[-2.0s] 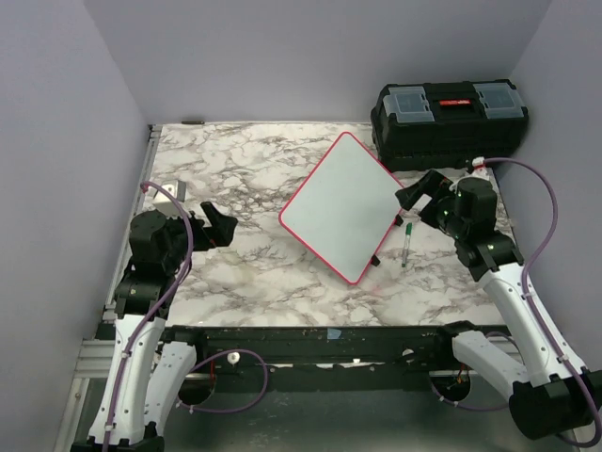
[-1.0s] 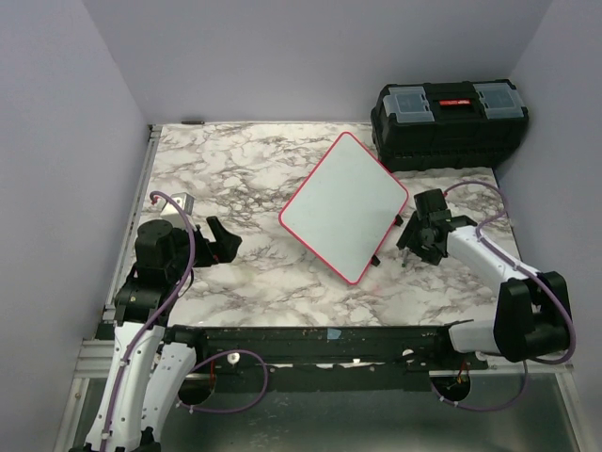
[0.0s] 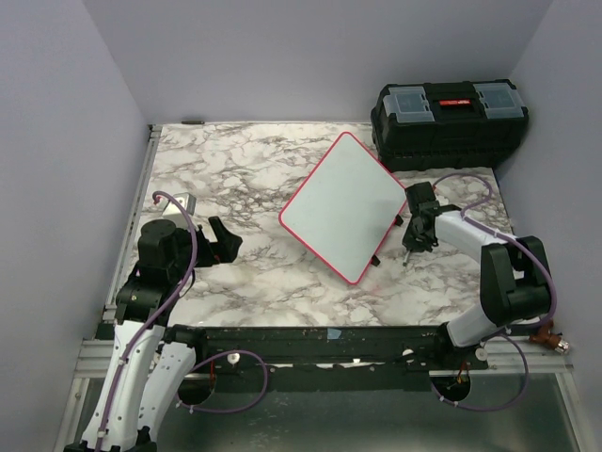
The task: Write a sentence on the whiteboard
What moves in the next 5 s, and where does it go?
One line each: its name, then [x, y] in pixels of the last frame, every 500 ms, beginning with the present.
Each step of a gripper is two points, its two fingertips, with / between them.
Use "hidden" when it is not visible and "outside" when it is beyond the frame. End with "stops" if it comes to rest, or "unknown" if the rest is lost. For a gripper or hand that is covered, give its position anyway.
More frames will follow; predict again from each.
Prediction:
white marker pen: [410, 246] [378, 238] [344, 230] [314, 226] [299, 240] [292, 248] [287, 251] [286, 252] [284, 252] [275, 241] [271, 234]
green marker cap: hidden hidden hidden [300, 203] [281, 219] [274, 229] [269, 234] [266, 235] [262, 239] [250, 233] [244, 230]
robot's left gripper: [210, 240]/[241, 238] [219, 241]/[248, 242] [245, 234]/[263, 240] [257, 219]/[269, 218] [258, 222]/[272, 215] [259, 226]/[271, 219] [264, 234]/[273, 227] [270, 231]/[274, 228] [266, 231]/[268, 230] [254, 223]/[255, 222] [246, 217]/[247, 217]
robot's right gripper: [412, 248]/[412, 248] [403, 209]/[403, 209] [345, 217]/[345, 217] [311, 230]/[311, 230] [299, 241]/[299, 241] [293, 250]/[293, 250] [288, 251]/[288, 251] [286, 251]/[286, 251] [278, 261]/[302, 238] [289, 223]/[312, 215] [284, 223]/[294, 220]

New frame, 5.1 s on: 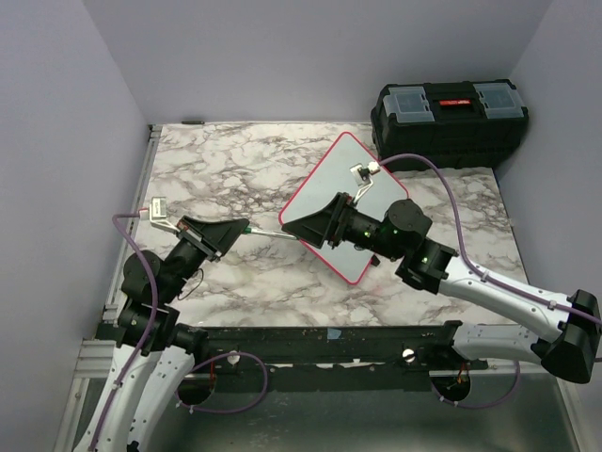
white marker pen: [271, 234] [268, 224] [266, 220] [263, 216] [261, 213] [263, 212] [263, 212] [263, 211] [262, 211] [262, 211] [266, 217]
green marker cap: [244, 230] [242, 222] [240, 220] [236, 217] [236, 216] [238, 216] [238, 215] [238, 215] [237, 215] [237, 216] [240, 221]
robot's left gripper: [246, 219]/[246, 218] [243, 210]/[244, 210] [241, 208]/[241, 207] [236, 204]/[235, 204] [236, 203]/[236, 203] [238, 204]/[238, 203] [239, 203]/[239, 203] [239, 203]/[239, 203] [239, 203]/[238, 203] [238, 204]/[238, 204] [239, 209]/[239, 209]
robot's right gripper: [284, 225]/[294, 222] [287, 222]/[292, 218] [272, 221]/[274, 218] [262, 219]/[263, 218] [257, 214]/[258, 214] [254, 212]/[254, 212] [253, 215]/[253, 215] [252, 215]/[253, 216] [252, 215]/[252, 215] [252, 214]/[252, 214] [256, 218]/[257, 218]

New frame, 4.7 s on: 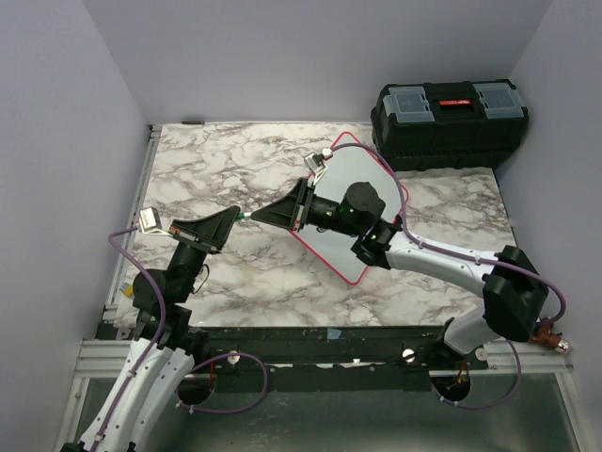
white marker pen: [262, 213] [269, 222] [289, 218] [316, 222] [338, 227] [351, 229] [362, 228] [390, 191] [411, 168] [428, 154] [435, 148]
green marker cap: [237, 217] [243, 225] [228, 221] [232, 237] [236, 257] [241, 265] [246, 265] [245, 263] hidden hidden hidden
robot's left gripper: [238, 206]/[238, 205] [241, 214]/[241, 213] [225, 212]/[225, 211] [230, 228]/[231, 226] [235, 259]/[236, 258] [236, 266]/[238, 265] [229, 265]/[244, 253] [225, 246]/[238, 237] [292, 236]/[305, 238] [376, 239]/[385, 244] [387, 254]/[394, 258]
robot's right gripper: [253, 214]/[253, 214] [261, 223]/[261, 223] [284, 218]/[285, 218] [316, 221]/[316, 221] [336, 225]/[337, 225] [345, 227]/[347, 227] [353, 227]/[355, 227] [383, 186]/[385, 186] [396, 160]/[398, 161] [427, 137]/[429, 138] [430, 138]/[432, 139]

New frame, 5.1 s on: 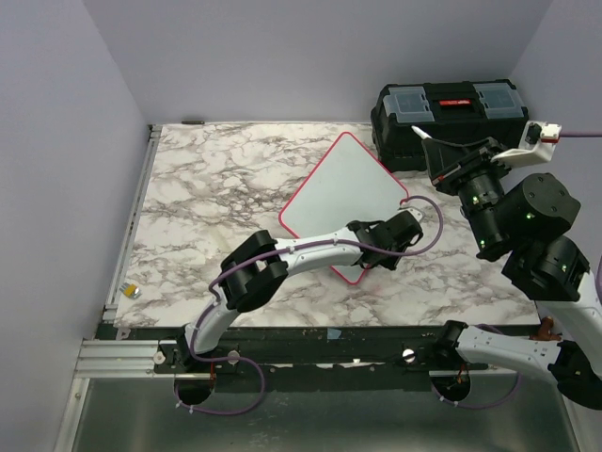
white marker pen: [435, 149] [429, 151] [422, 151] [419, 152] [415, 153] [411, 154] [413, 154] [388, 169] [370, 180] [360, 184] [358, 187]
robot's left gripper: [386, 257]/[392, 261] [382, 261]/[388, 265] [385, 251]/[393, 257] [376, 257]/[383, 263] [361, 264]/[366, 268] [351, 262]/[364, 273] [333, 219]/[357, 245] [286, 153]/[310, 169] [289, 162]/[303, 166] [294, 170]/[303, 171] [298, 175]/[302, 175]
robot's right gripper: [429, 138]/[431, 139] [422, 140]/[424, 141] [417, 141]/[419, 142] [413, 143]/[415, 144] [404, 145]/[406, 146] [403, 146]/[405, 147] [407, 145]/[409, 146] [378, 162]/[380, 162] [361, 174]/[363, 174] [349, 179]/[351, 179] [348, 180]/[350, 181]

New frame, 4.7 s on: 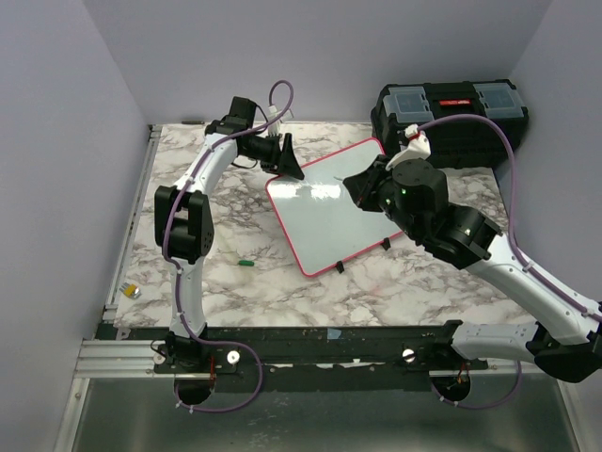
white marker pen: [357, 186] [359, 188] [361, 191] [356, 200] [347, 212] [339, 223] [332, 224] [323, 220] [318, 213] [317, 213] [318, 218]
robot's left gripper: [295, 175]/[303, 175] [297, 178]/[302, 177] [300, 181]/[303, 180] [307, 180]/[307, 180] [307, 184]/[307, 184] [311, 185]/[312, 185] stops
robot's right gripper: [347, 180]/[350, 180] [349, 181]/[351, 182] [351, 183]/[353, 184] [352, 197]/[354, 197] [338, 218]/[340, 217] [331, 219]/[333, 219] [324, 222]/[326, 221] [314, 217]/[316, 217] [308, 207]/[310, 207] stops

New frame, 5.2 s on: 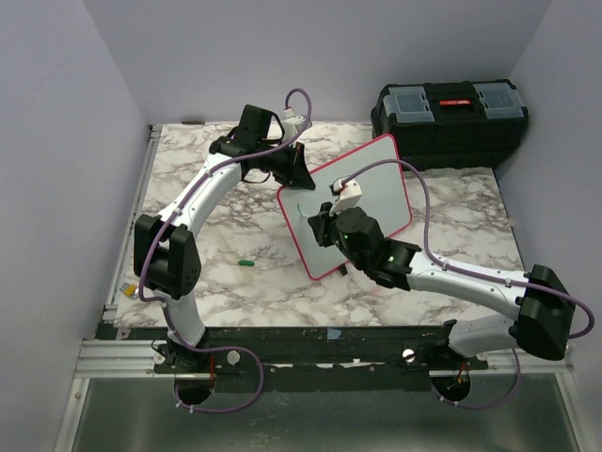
white marker pen: [321, 221] [325, 227] [324, 219] [324, 214] [324, 214] [321, 218] [323, 220] [331, 221] [333, 219] stops
robot's right gripper: [312, 217]/[314, 216] [315, 226]/[318, 225] [316, 215]/[318, 215] [315, 209]/[317, 208] [313, 209]/[316, 209] [311, 215]/[313, 215] [315, 216]/[317, 216] [322, 219]/[324, 219] [326, 213]/[329, 212] [326, 212]/[328, 211] [322, 210]/[324, 210]

